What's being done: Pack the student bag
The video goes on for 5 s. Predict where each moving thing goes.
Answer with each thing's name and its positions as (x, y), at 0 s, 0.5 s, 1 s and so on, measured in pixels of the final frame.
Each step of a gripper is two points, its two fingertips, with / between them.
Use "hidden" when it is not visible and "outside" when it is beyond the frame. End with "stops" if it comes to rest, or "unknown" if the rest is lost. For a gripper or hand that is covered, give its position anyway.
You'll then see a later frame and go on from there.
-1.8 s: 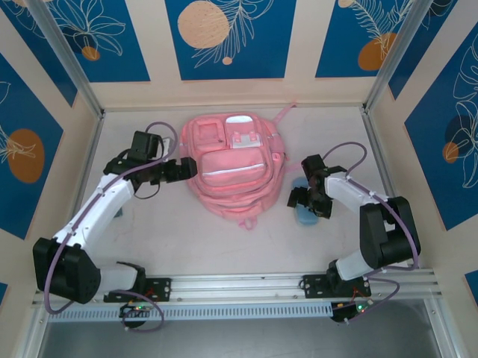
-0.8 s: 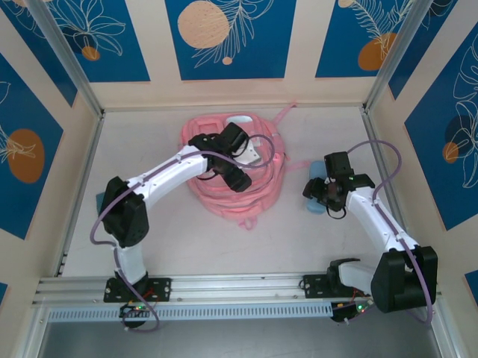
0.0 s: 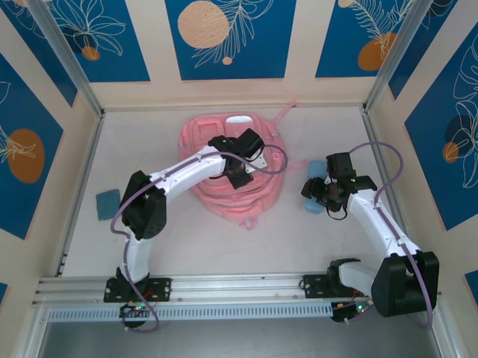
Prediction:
pink backpack: (232, 166) (239, 169) (243, 171) stops
light blue glasses case: (316, 186) (286, 181) (272, 170) (261, 162) (256, 160) (250, 156) hidden hidden hidden hidden hidden
robot's left gripper: (239, 177)/(239, 178) (247, 148)/(247, 149) (252, 143)/(252, 143) (254, 138)/(254, 138) (255, 137)/(255, 137) (253, 137)/(253, 137) (257, 143)/(257, 143) (233, 151)/(251, 154) (198, 182)/(216, 185) (203, 188)/(216, 193) (210, 185)/(216, 189)
robot's right gripper: (308, 193)/(323, 201) (281, 189)/(295, 193) (266, 176)/(279, 184) (253, 159)/(266, 172) (253, 162)/(263, 173) (246, 163)/(251, 168) (270, 177)/(280, 187) (299, 179)/(315, 191) (256, 173)/(273, 178) (245, 174)/(268, 180) (259, 173)/(284, 180)

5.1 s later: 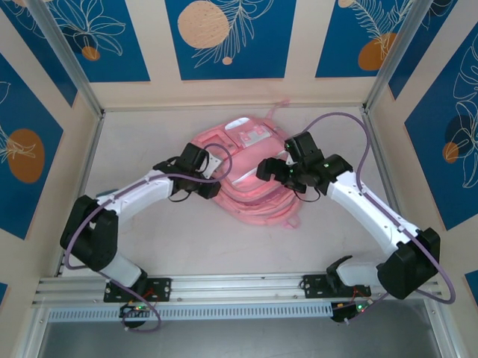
robot's left gripper: (211, 185)/(217, 189) (209, 187)/(216, 192) (212, 188)/(212, 189) (214, 191)/(214, 191) (225, 198)/(225, 198) (240, 206)/(240, 206) (240, 196)/(252, 201) (206, 181)/(225, 179) (187, 186)/(208, 179) (186, 189)/(206, 181) (201, 194)/(217, 184)
robot's right gripper: (262, 174)/(286, 181) (278, 182)/(301, 193) (269, 183)/(287, 195) (264, 186)/(270, 194) (261, 188)/(264, 192) (260, 190)/(264, 194) (270, 188)/(281, 195) (257, 199)/(271, 199) (242, 208)/(253, 205) (243, 209)/(250, 207) (244, 203)/(247, 203)

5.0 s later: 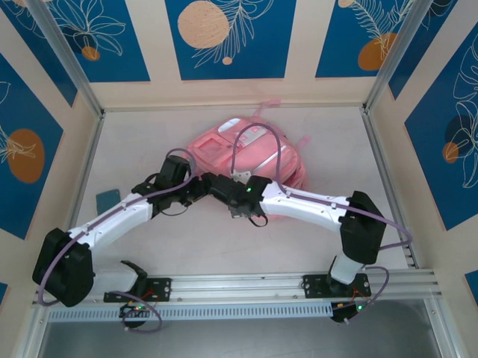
pink backpack: (246, 167) (246, 167) (246, 167) (246, 167) (245, 167) (235, 165) (229, 163) (229, 163) (228, 164) (221, 164) (215, 165)
robot's left gripper: (201, 194)/(217, 184) (215, 191)/(226, 182) (222, 188)/(226, 185) (222, 185)/(222, 185) (192, 187)/(207, 180) (191, 190)/(202, 182) (199, 189)/(207, 183) (203, 187)/(205, 186) (201, 187)/(202, 187) (175, 193)/(187, 184) (180, 189)/(192, 178)
robot's right gripper: (244, 203)/(247, 203) (246, 203)/(247, 203) (247, 204)/(248, 204) (277, 200)/(277, 200) (267, 200)/(268, 200) (220, 192)/(221, 192) (216, 192)/(216, 192) (223, 196)/(223, 196) (266, 183)/(267, 183) (238, 189)/(238, 189) (209, 195)/(209, 195)

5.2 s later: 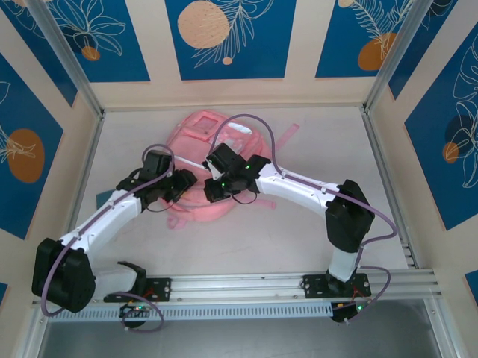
pink backpack: (214, 165) (214, 165) (216, 166) (219, 167) (224, 169) stops
robot's left gripper: (186, 189)/(194, 181) (189, 189)/(191, 187) (189, 188)/(190, 187) (188, 187)/(190, 185) (196, 176)/(209, 170) (208, 164)/(219, 161) (212, 165)/(219, 163) (212, 165)/(219, 164) (220, 160)/(226, 159) (231, 160)/(233, 160) (231, 158)/(232, 158)
robot's right gripper: (209, 195)/(209, 195) (218, 196)/(219, 196) (242, 179)/(243, 179) (250, 168)/(250, 168) (266, 166)/(277, 163) (240, 167)/(259, 163) (234, 174)/(250, 170) (242, 190)/(250, 186) (240, 196)/(250, 189) (244, 196)/(250, 192) (246, 199)/(248, 197)

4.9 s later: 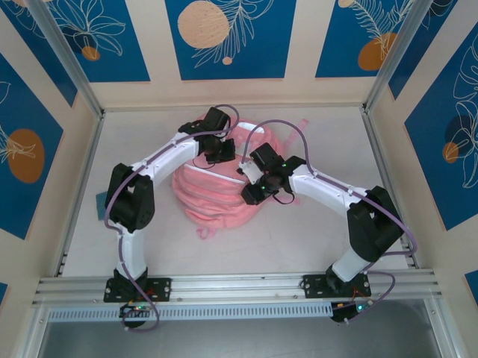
robot's left gripper: (230, 158)/(232, 158) (231, 158)/(231, 158) (230, 158)/(232, 157) (212, 162)/(226, 158) (222, 198)/(239, 197) (227, 199)/(240, 199) (230, 199)/(237, 199) (232, 199)/(232, 199) (237, 197)/(237, 197) stops
robot's right gripper: (246, 199)/(249, 196) (244, 200)/(244, 199) (237, 201)/(242, 198) (251, 186)/(268, 185) (261, 180)/(284, 185) (265, 178)/(288, 184) (265, 178)/(288, 184) (265, 178)/(286, 185) (251, 182)/(261, 190) (250, 183)/(256, 189) (246, 180)/(254, 186)

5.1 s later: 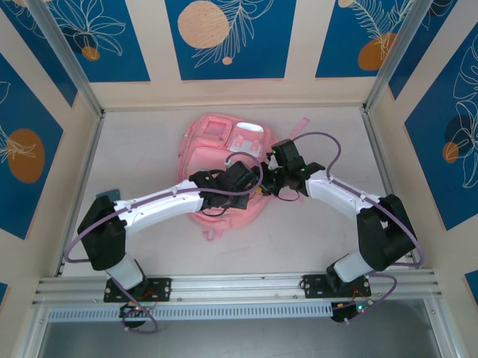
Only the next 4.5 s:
pink backpack: (229, 171) (230, 172) (237, 173) (243, 174) (249, 175) (249, 175) (248, 171) (247, 170) stops
robot's left gripper: (239, 197)/(239, 197) (221, 195)/(221, 195) (219, 196)/(219, 196) (247, 202)/(247, 202) (247, 202)/(247, 202) (226, 194)/(226, 194) (214, 180)/(214, 180) (180, 162)/(199, 161) (128, 186)/(153, 175) (104, 206)/(124, 193)
robot's right gripper: (245, 181)/(251, 186) (256, 180)/(258, 181) (271, 172)/(283, 180) (275, 183)/(285, 194) (271, 187)/(275, 192) (274, 186)/(277, 189) (260, 184)/(263, 187) (248, 179)/(262, 191) (260, 176)/(280, 186) (260, 176)/(280, 186)

